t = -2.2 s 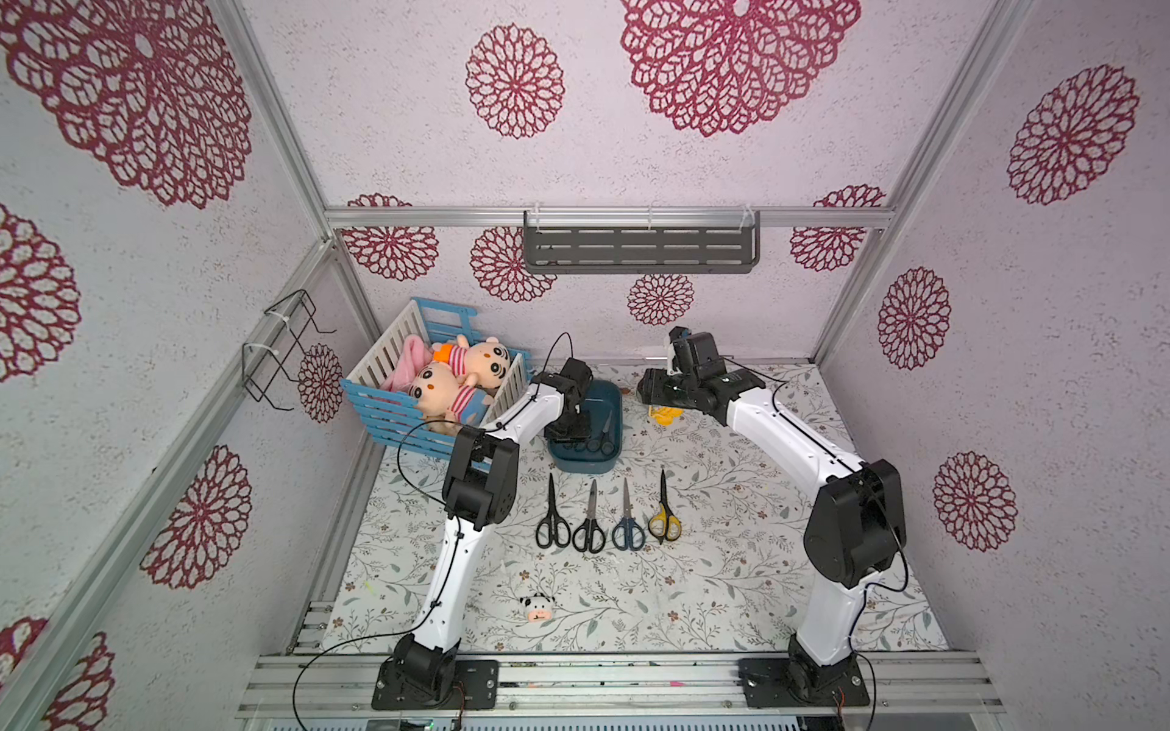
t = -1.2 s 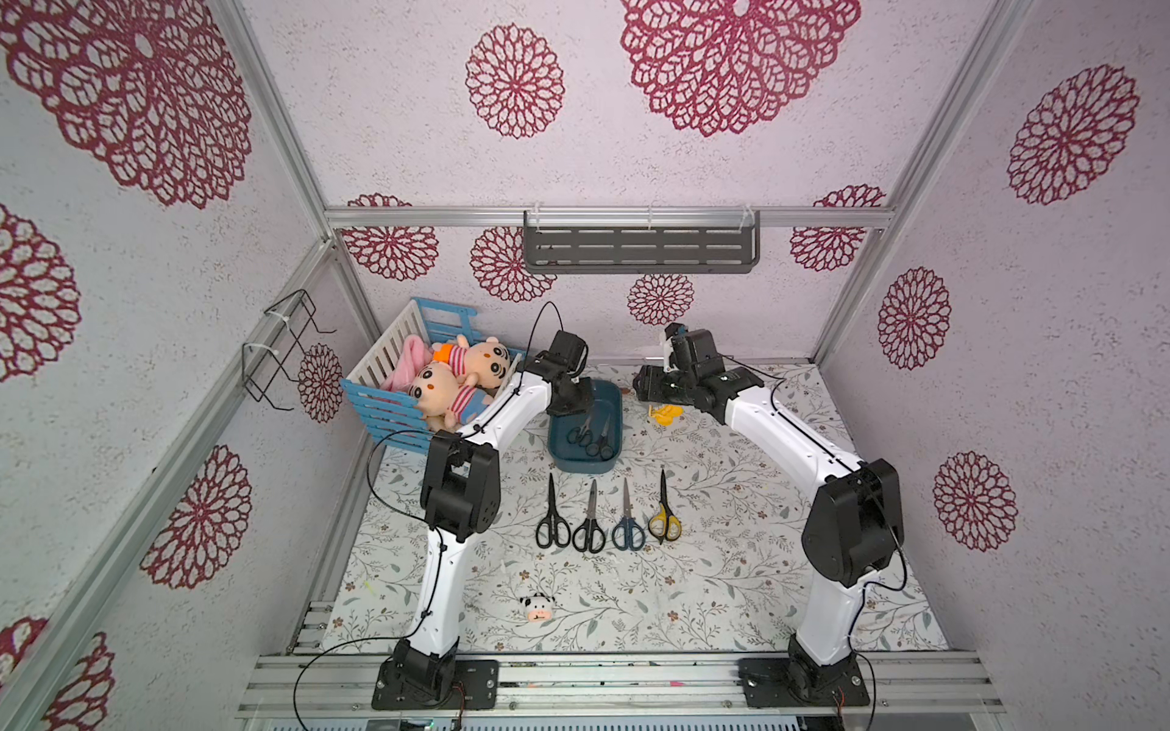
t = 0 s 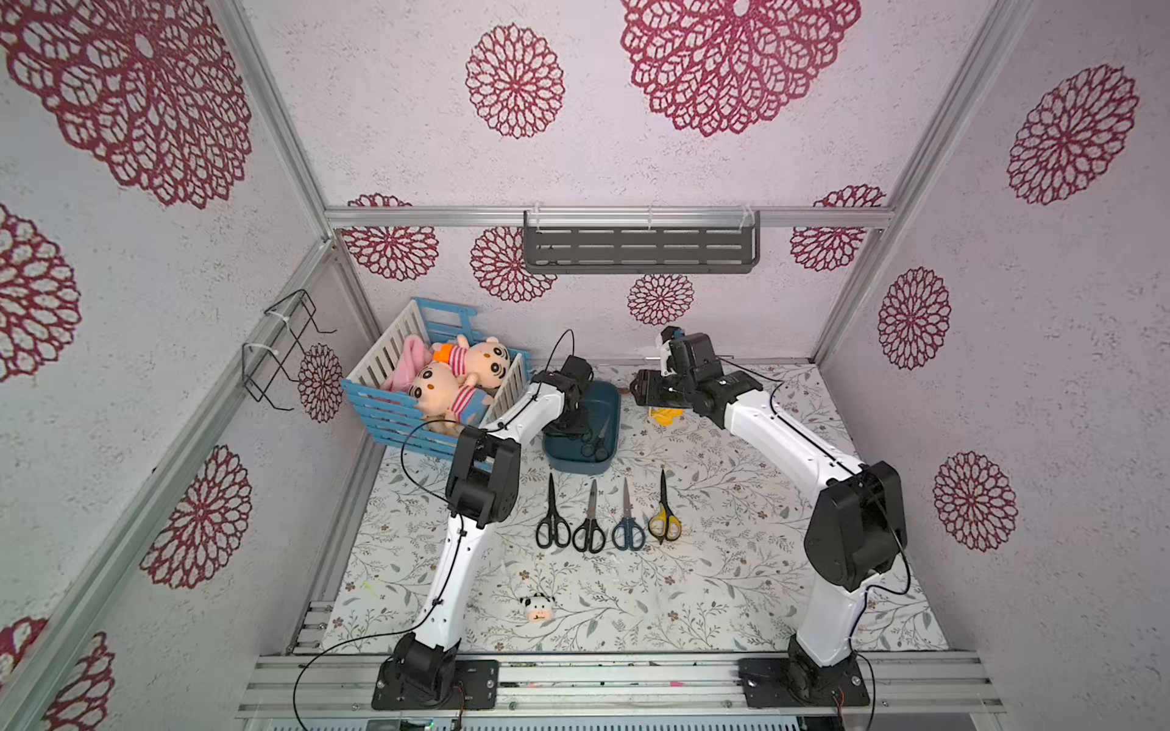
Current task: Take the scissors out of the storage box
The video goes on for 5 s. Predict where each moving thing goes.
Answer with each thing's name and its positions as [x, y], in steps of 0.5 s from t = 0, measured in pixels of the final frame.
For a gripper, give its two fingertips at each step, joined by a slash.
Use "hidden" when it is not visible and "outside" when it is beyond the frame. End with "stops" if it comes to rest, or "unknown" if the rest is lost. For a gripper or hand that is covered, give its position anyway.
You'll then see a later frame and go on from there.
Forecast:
small black scissors: [580, 431] [580, 429] [598, 390] [614, 404] [631, 414] [700, 461] [698, 512] stops
robot's left gripper: [569, 435]/[569, 435] [572, 434]/[572, 434] [589, 412]/[589, 412] [600, 419]/[600, 419] [608, 424]/[617, 423] [576, 421]/[600, 416] [562, 433]/[586, 429] [561, 431]/[585, 426] [566, 428]/[589, 425] [574, 453]/[592, 453] [576, 445]/[591, 445]
robot's right gripper: [631, 387]/[656, 389] [625, 399]/[650, 400] [601, 396]/[624, 398] [601, 413]/[617, 415] [619, 418]/[622, 419] [696, 469]/[699, 470] [696, 522]/[700, 523] [692, 525]/[702, 528] [693, 525]/[711, 531] [694, 493]/[716, 498] [685, 470]/[706, 475]

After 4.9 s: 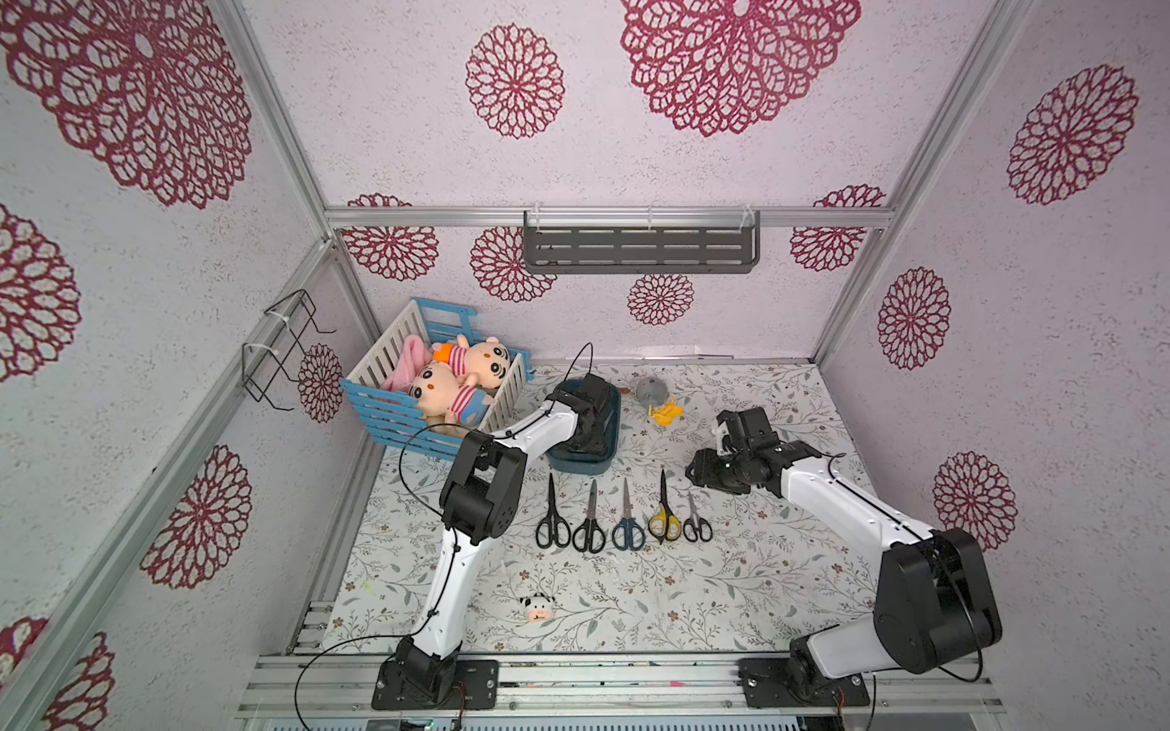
black-handled steel scissors: [594, 439] [593, 435] [592, 431] [590, 427] [590, 426] [589, 426] [586, 424] [585, 422] [587, 414] [597, 380] [609, 382]
robot's left gripper: [575, 447]/[591, 447] [581, 441]/[590, 441] [567, 425]/[578, 423] [567, 430]/[577, 429] [572, 434]/[581, 434] [573, 439]/[584, 438] [576, 437]/[586, 437] [580, 438]/[581, 438] [577, 443]/[577, 443] [586, 400]/[586, 400] [601, 404]/[601, 404]
robot's right gripper: [687, 473]/[708, 478] [675, 454]/[695, 459] [659, 449]/[679, 453] [654, 449]/[675, 453] [654, 448]/[674, 451] [653, 452]/[674, 455] [654, 451]/[675, 454] [649, 433]/[670, 435] [645, 433]/[665, 436] [605, 409]/[626, 411] [601, 401]/[621, 403]

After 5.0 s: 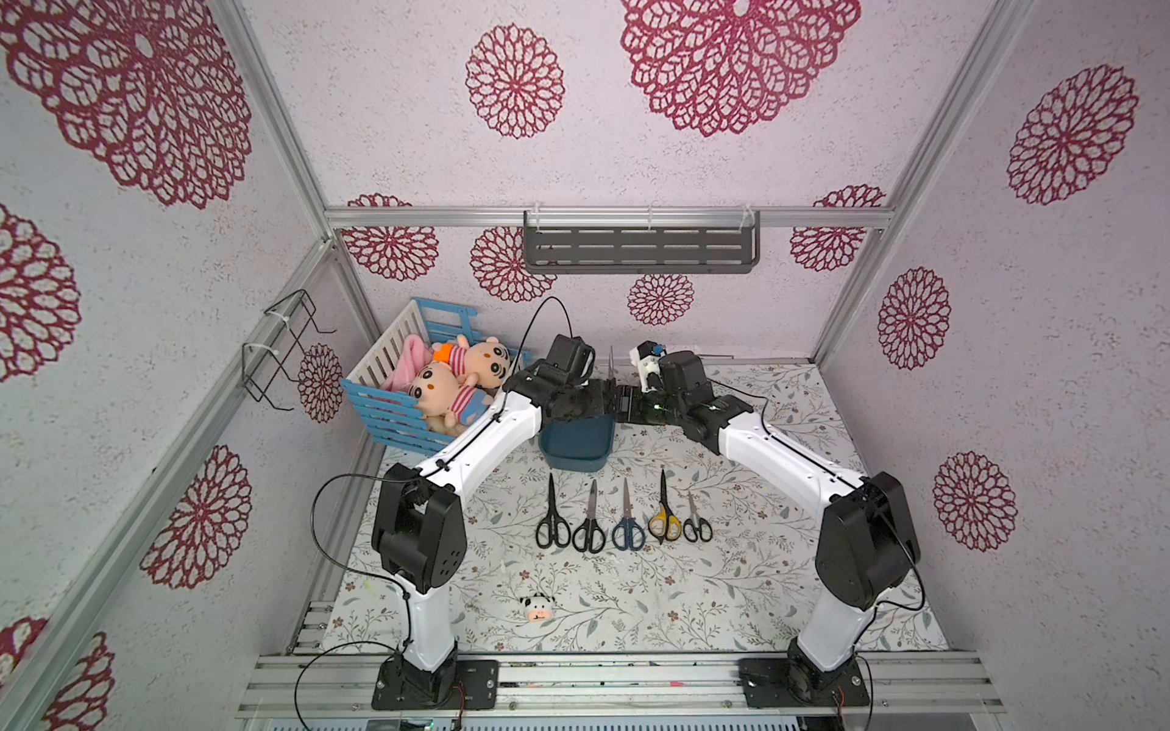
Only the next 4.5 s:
black-handled steel scissors: [609, 382] [609, 384] [676, 428] [733, 495] [727, 507] stops
robot's left gripper: [601, 404]/[601, 404] [604, 409]/[604, 409] [575, 409]/[618, 402] [541, 426]/[587, 419] [533, 424]/[578, 417] [526, 418]/[571, 409] [513, 426]/[558, 416] [432, 465]/[477, 453] [407, 483]/[451, 470] [416, 462]/[459, 453]
robot's right gripper: [601, 401]/[621, 403] [606, 406]/[610, 407] [671, 448]/[674, 449] [726, 515]/[730, 517] [721, 524]/[726, 527] [727, 510]/[745, 519] [711, 485]/[752, 500] [744, 430]/[789, 442] [751, 458]/[798, 466] [750, 451]/[798, 457]

